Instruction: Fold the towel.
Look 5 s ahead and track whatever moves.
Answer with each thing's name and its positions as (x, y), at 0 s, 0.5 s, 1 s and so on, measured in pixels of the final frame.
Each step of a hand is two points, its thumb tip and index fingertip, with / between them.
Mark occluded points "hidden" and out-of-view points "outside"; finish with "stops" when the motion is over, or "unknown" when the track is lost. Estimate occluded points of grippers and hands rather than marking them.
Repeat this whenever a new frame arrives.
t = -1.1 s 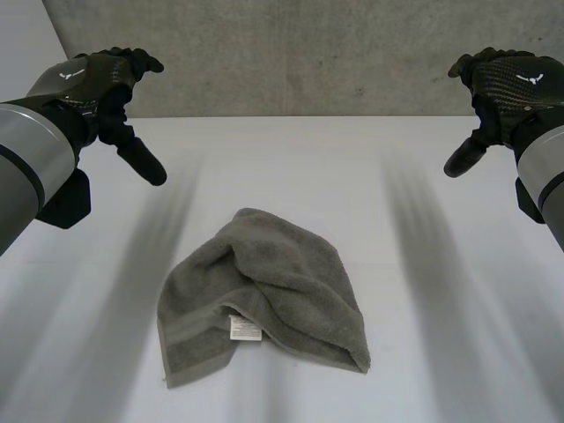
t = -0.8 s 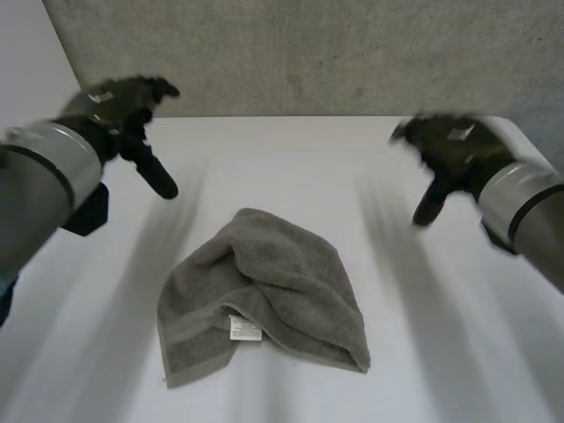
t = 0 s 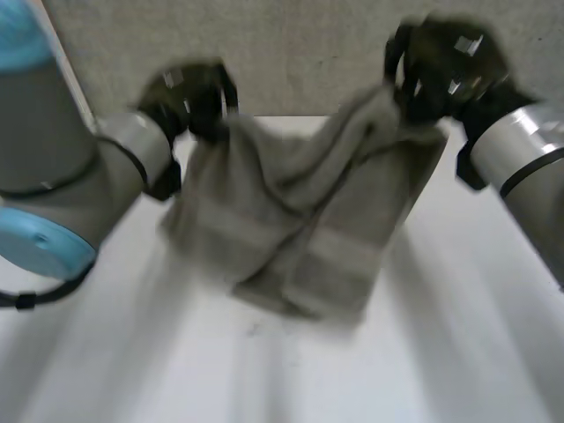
gray towel: (305, 204) (328, 278) (330, 304) (261, 170) (276, 216) (285, 242) (285, 244) (285, 244) (281, 151) (286, 101) (293, 128)
left robot hand: (219, 137)/(234, 112) (219, 305)/(235, 278) (204, 338)/(226, 309) (189, 160)/(198, 142) (207, 269)/(217, 256) (203, 316)/(215, 293) (191, 283)/(210, 214) (171, 274)/(188, 238) (101, 131)/(118, 110) (89, 28)/(106, 11) (139, 55)/(150, 47)
right robot hand: (407, 112)/(389, 83) (395, 327)/(383, 308) (352, 260)/(301, 191) (349, 67)/(331, 43) (355, 224)/(339, 207) (408, 278)/(390, 226) (400, 295)/(386, 247) (396, 287)/(384, 255) (484, 128)/(472, 109) outside outside

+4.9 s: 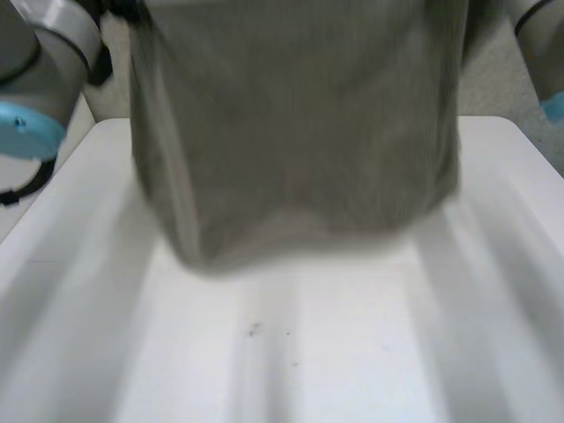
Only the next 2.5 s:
gray towel: (297, 118) (279, 166) (287, 200) (286, 202) stops
left robot hand: (132, 16)/(144, 11) (167, 211)/(176, 195) (145, 241)/(154, 225) (147, 244)/(155, 228) (149, 247)/(157, 230) (154, 250)/(160, 233)
right robot hand: outside (402, 189)/(384, 167) (427, 244)/(412, 220) (431, 259)/(418, 231) (435, 267)/(425, 238) (439, 250)/(432, 230)

